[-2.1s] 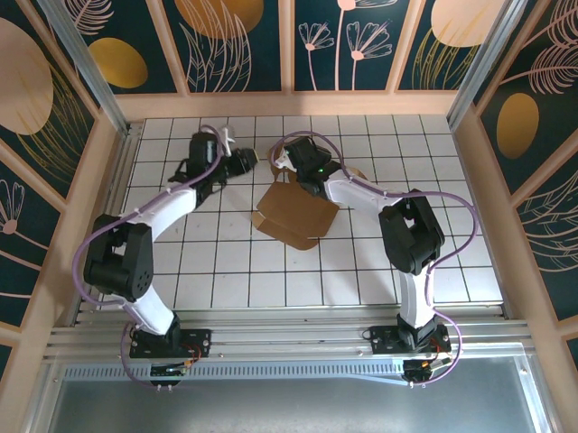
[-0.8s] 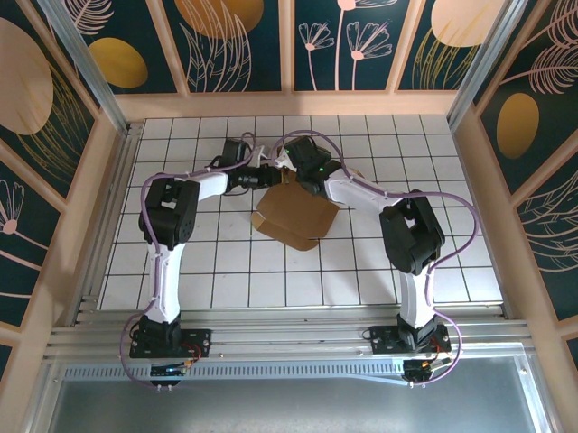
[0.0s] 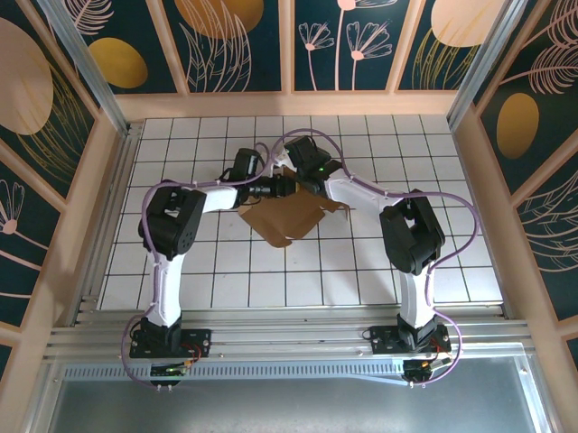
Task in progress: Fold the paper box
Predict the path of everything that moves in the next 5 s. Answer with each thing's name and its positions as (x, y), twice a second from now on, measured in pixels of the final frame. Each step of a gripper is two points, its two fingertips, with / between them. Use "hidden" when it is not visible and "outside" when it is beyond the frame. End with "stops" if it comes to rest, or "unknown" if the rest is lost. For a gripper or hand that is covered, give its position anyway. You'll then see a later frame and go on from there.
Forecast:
brown cardboard box: (297, 196) (297, 196) (297, 196) (297, 196) (288, 192) (285, 190) (288, 191) (295, 188) (303, 188) (309, 191) (309, 192)
robot's left gripper: (294, 187)/(298, 187) (270, 170)/(276, 173) (268, 151)/(277, 158) (282, 155)/(288, 166) (291, 155)/(294, 159) (294, 155)/(295, 156) (294, 156)/(297, 161) (294, 158)/(295, 158) (281, 159)/(282, 159) (272, 158)/(288, 158) (259, 136)/(274, 132)
robot's right gripper: (310, 168)/(316, 155) (309, 168)/(315, 155) (309, 168)/(315, 155) (308, 169)/(315, 156) (306, 170)/(313, 156) (289, 170)/(307, 151) (312, 139)/(330, 140) (310, 153)/(328, 156) (355, 133)/(375, 143) (358, 141)/(376, 155) (340, 131)/(358, 147)

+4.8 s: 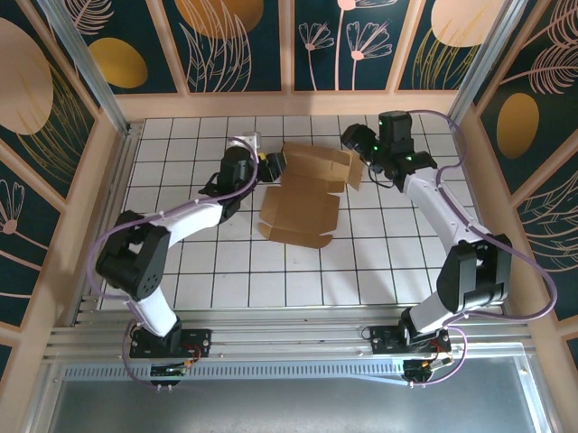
robot's left gripper: (263, 155)/(280, 155) (270, 133)/(285, 127) (280, 155)/(292, 149) stops
robot's right gripper: (348, 137)/(365, 153) (329, 141)/(345, 154) (322, 143)/(338, 156) (322, 153)/(333, 162) (320, 150)/(329, 159) (327, 150)/(341, 161) (345, 194)/(358, 207) (340, 182)/(350, 192) (338, 179)/(344, 184) (328, 174)/(334, 179) (326, 174)/(333, 177)

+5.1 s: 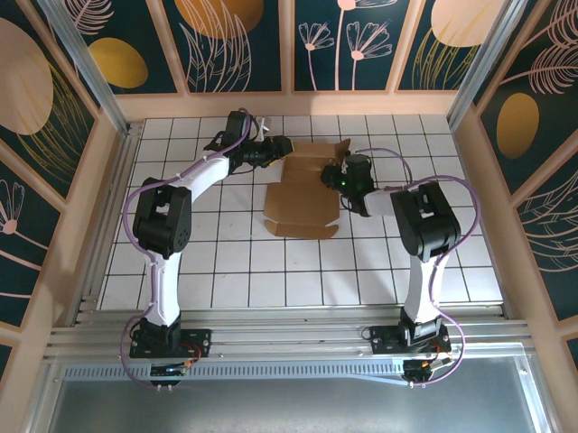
robot's left gripper: (282, 156)/(293, 150) (280, 156)/(291, 149) (280, 156)/(291, 149) (285, 157)/(296, 151) (286, 155)/(297, 148) (268, 150)/(282, 145) (322, 199)/(327, 200) (327, 217)/(330, 217) (334, 215)/(335, 215) stops
robot's right gripper: (324, 172)/(331, 175) (322, 174)/(331, 174) (313, 177)/(325, 179) (320, 177)/(336, 177) (356, 167)/(377, 166) (354, 173)/(363, 172) (355, 170)/(357, 169) (355, 169)/(355, 169) (354, 169)/(354, 169) (347, 169)/(347, 169) (345, 167)/(346, 167)

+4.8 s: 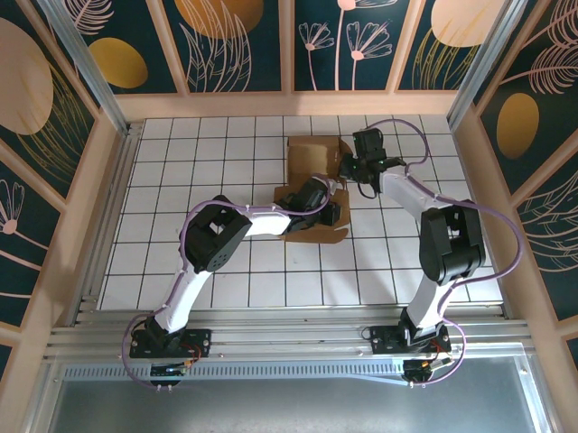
robot's left gripper: (335, 211)/(337, 212) (335, 210)/(338, 211) (322, 215)/(330, 217) (290, 175)/(306, 175) (259, 133)/(278, 125) (275, 151)/(290, 145) (279, 153)/(292, 146) (280, 153)/(293, 146) stops
robot's right gripper: (346, 168)/(347, 168) (342, 172)/(343, 172) (340, 181)/(342, 182) (336, 181)/(341, 182) (336, 180)/(341, 181) (330, 177)/(340, 178) (365, 150)/(380, 150) (353, 166)/(363, 155) (332, 176)/(340, 164) (321, 172)/(332, 162) (318, 159)/(331, 154)

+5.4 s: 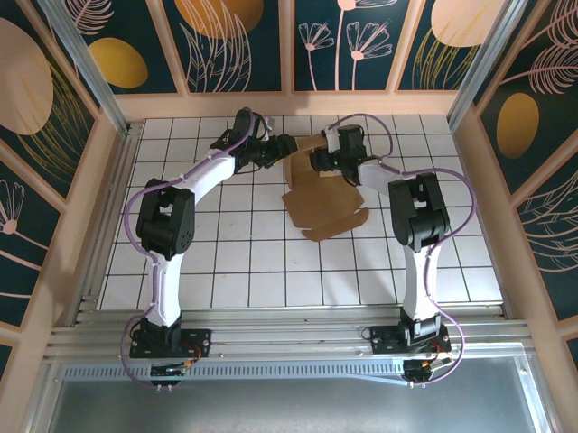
brown cardboard box: (322, 188) (314, 192) (310, 196) (308, 198) (307, 199) (306, 199) (312, 194) (318, 190) (323, 186) (331, 183) (347, 180)
robot's left gripper: (284, 156)/(296, 149) (284, 156)/(297, 149) (284, 156)/(296, 149) (284, 156)/(296, 149) (284, 156)/(296, 149) (284, 157)/(297, 149) (285, 157)/(297, 149) (285, 157)/(297, 150) (286, 158)/(297, 151) (285, 159)/(298, 150) (263, 138)/(283, 130)
robot's right gripper: (313, 158)/(329, 154) (320, 175)/(338, 165) (327, 178)/(341, 165) (328, 182)/(341, 166) (345, 183)/(357, 167) (332, 186)/(341, 175) (328, 175)/(337, 167) (328, 162)/(334, 159) (331, 155)/(332, 155) stops

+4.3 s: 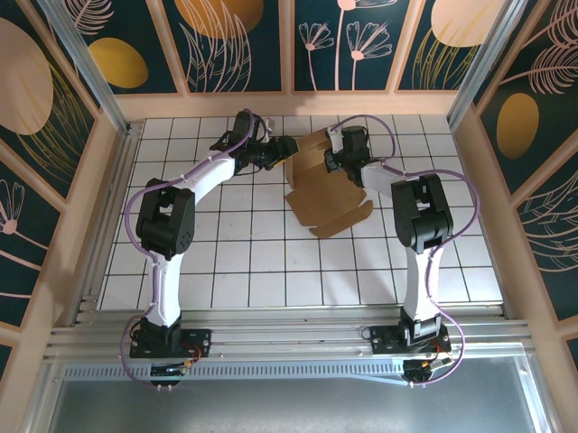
brown cardboard box: (325, 184) (341, 181) (356, 178) (366, 176) (351, 177) (336, 178) (330, 177) (307, 175) (303, 174) stops
robot's left gripper: (285, 159)/(298, 150) (280, 158)/(295, 149) (225, 117)/(252, 114) (221, 148)/(248, 148) (222, 151)/(249, 152) (262, 177)/(282, 176) (268, 190)/(288, 191) (256, 193)/(277, 192) (251, 158)/(271, 156) (259, 162)/(272, 160) (265, 165)/(272, 164)
robot's right gripper: (329, 153)/(330, 153) (327, 154)/(328, 154) (355, 151)/(355, 150) (311, 192)/(309, 189) (305, 195)/(298, 182) (345, 189)/(366, 193) (340, 214)/(347, 217) (317, 198)/(329, 197) (349, 151)/(363, 154) (338, 159)/(346, 161) (334, 158)/(339, 158)

